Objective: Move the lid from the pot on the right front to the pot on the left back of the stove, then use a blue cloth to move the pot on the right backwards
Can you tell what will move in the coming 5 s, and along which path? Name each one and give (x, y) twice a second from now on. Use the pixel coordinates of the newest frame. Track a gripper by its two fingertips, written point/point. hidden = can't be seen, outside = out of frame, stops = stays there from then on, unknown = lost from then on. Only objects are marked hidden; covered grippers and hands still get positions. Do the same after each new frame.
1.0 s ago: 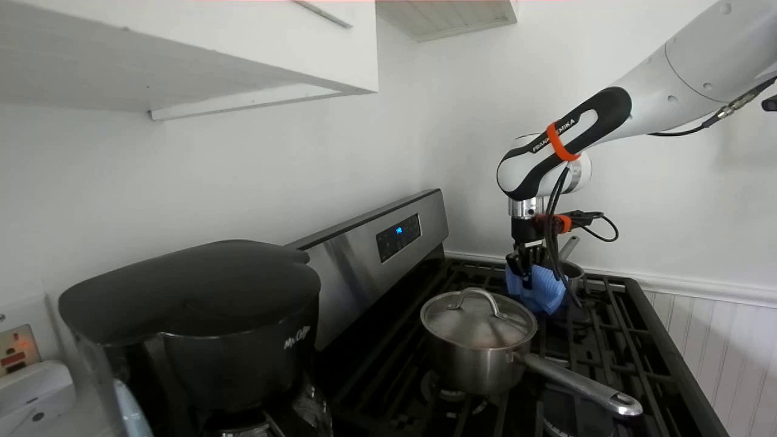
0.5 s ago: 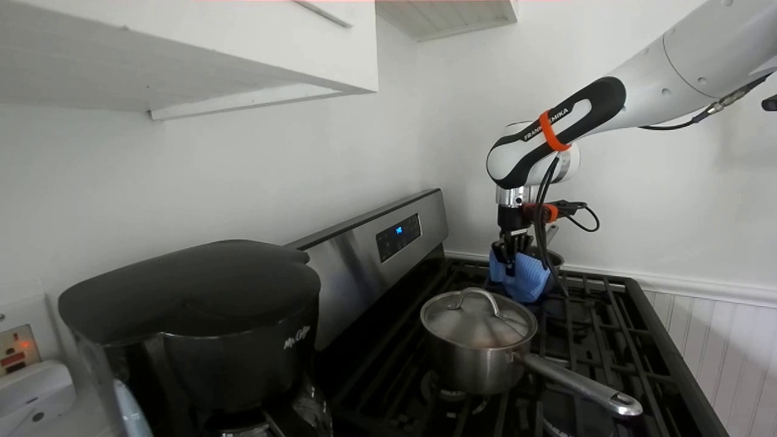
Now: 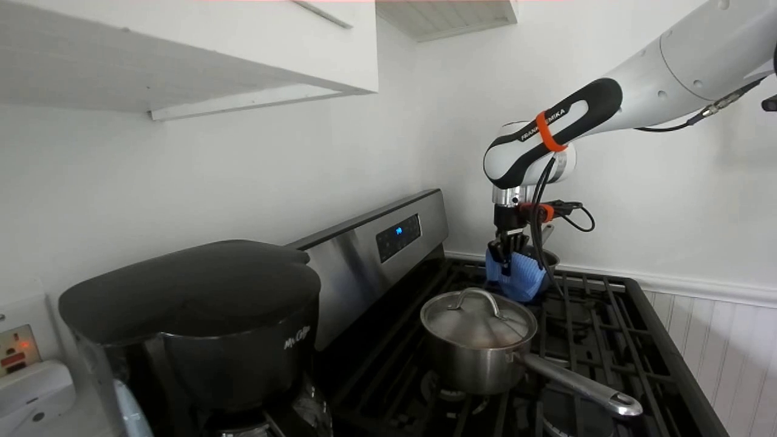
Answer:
blue cloth: (516, 276) (503, 280) (493, 279) (488, 279) stops
small steel saucepan: (531, 272) (519, 279) (505, 276) (497, 274) stops
gripper: (509, 275)/(507, 276) (499, 284)/(497, 285) (488, 283)/(486, 284) (483, 283)/(482, 284) (483, 282)/(480, 285) (484, 271)/(474, 280) (488, 249)/(474, 260) (491, 219)/(472, 227) (505, 204)/(480, 211) (531, 200)/(503, 206) unknown

